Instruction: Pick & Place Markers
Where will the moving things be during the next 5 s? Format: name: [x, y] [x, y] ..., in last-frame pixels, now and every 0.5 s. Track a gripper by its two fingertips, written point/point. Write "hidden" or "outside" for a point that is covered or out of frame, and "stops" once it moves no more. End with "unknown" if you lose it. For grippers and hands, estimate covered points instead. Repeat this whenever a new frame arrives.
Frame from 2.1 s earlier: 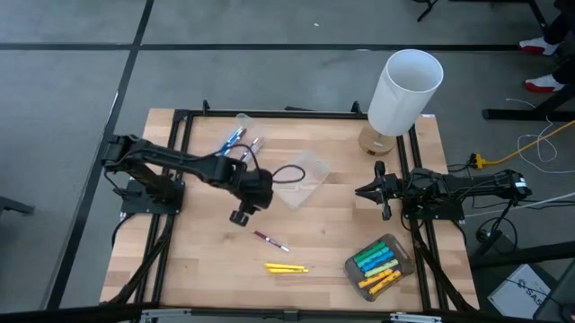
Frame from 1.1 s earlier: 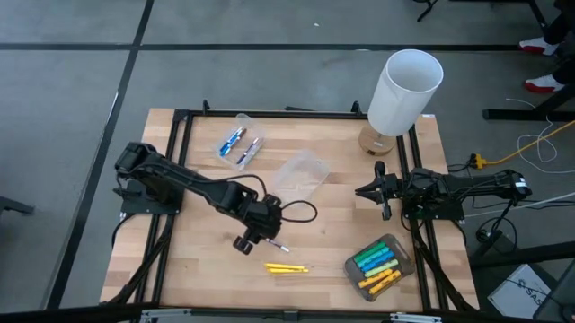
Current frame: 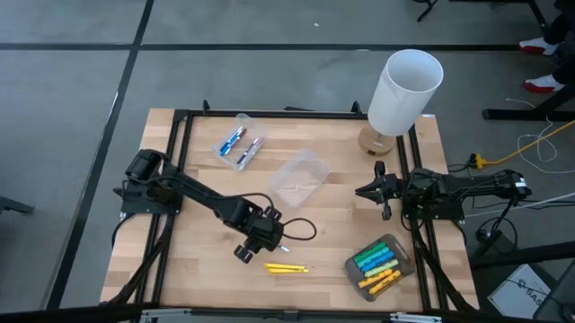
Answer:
purple and white marker: [271, 241] [271, 241] [271, 241] [271, 241] [271, 241] [271, 242] [270, 241] [269, 240] [268, 238] [270, 229] [274, 205]
robot's left gripper: [270, 237]/[264, 246] [270, 236]/[264, 245] [271, 234]/[265, 243] [271, 234]/[266, 243] [269, 236]/[264, 244] [267, 239]/[265, 241] [265, 239]/[264, 241] [265, 238]/[264, 239] [263, 235]/[262, 237] [267, 228]/[266, 230] [272, 204]/[272, 206]

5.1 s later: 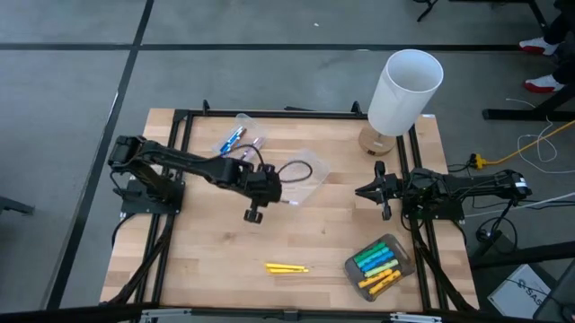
purple and white marker: [275, 200] [269, 167] [253, 144] [238, 135] [234, 134] [238, 137] [241, 141] [242, 142] [244, 146] stops
robot's left gripper: [273, 199]/[272, 200] [270, 166]/[270, 167] [252, 143]/[253, 145] [235, 136]/[236, 137] [230, 134]/[232, 135] [236, 137]/[237, 138] [239, 139]/[240, 140] [239, 140]/[241, 142] [238, 140]/[242, 142] [239, 140]/[242, 143] [245, 146]/[245, 146]

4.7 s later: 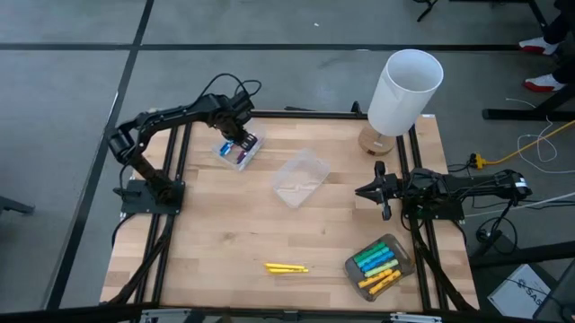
robot's left gripper: [240, 141]/[242, 143] [248, 151]/[248, 151] [256, 176]/[256, 176] [265, 206]/[265, 206] [277, 221]/[277, 221] [288, 237]/[288, 237] [286, 256]/[286, 258] [271, 260]/[269, 271] [274, 253]/[272, 266] [286, 252]/[284, 265] [283, 254]/[282, 267]

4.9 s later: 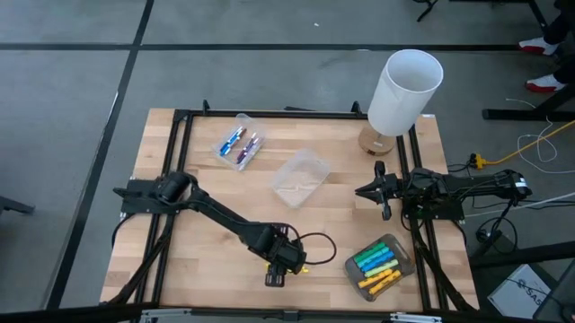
robot's left gripper: [284, 254]/[283, 266] [282, 255]/[281, 268] [284, 258]/[282, 270] [282, 258]/[281, 269] [282, 258]/[281, 269] [280, 259]/[280, 263] [279, 260]/[279, 262] [279, 260]/[279, 262] [280, 253]/[280, 255] [289, 246]/[288, 248] [296, 224]/[296, 226]

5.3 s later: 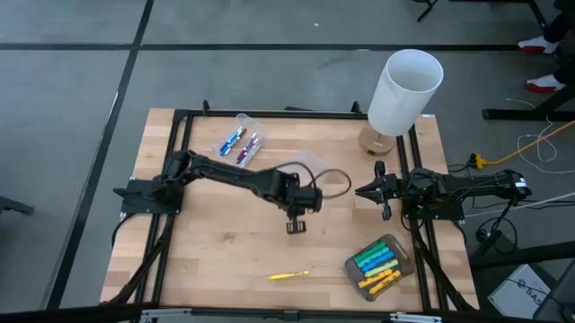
robot's left gripper: [300, 207]/[300, 209] [301, 180]/[301, 181] [296, 175]/[297, 176] [291, 173]/[292, 174] [293, 172]/[295, 175] [293, 172]/[295, 175] [299, 181]/[302, 186] [306, 196]/[308, 205] [302, 226]/[302, 236] [289, 259]/[288, 271] [287, 267]/[287, 278]

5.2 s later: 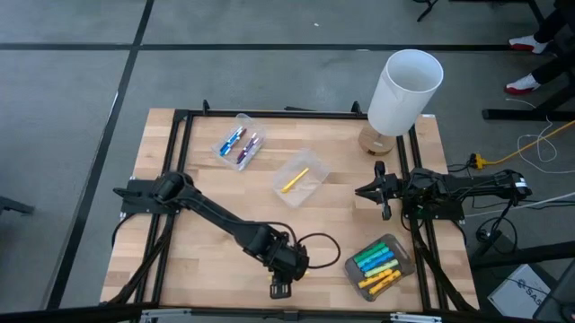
robot's left gripper: [288, 267]/[289, 278] [290, 263]/[291, 274] [285, 271]/[286, 282] [285, 269]/[287, 279] [286, 268]/[288, 279] [288, 270]/[289, 279] [284, 270]/[285, 277] [283, 271]/[283, 273] [284, 271]/[284, 273] [286, 262]/[286, 263] [297, 243]/[298, 244]

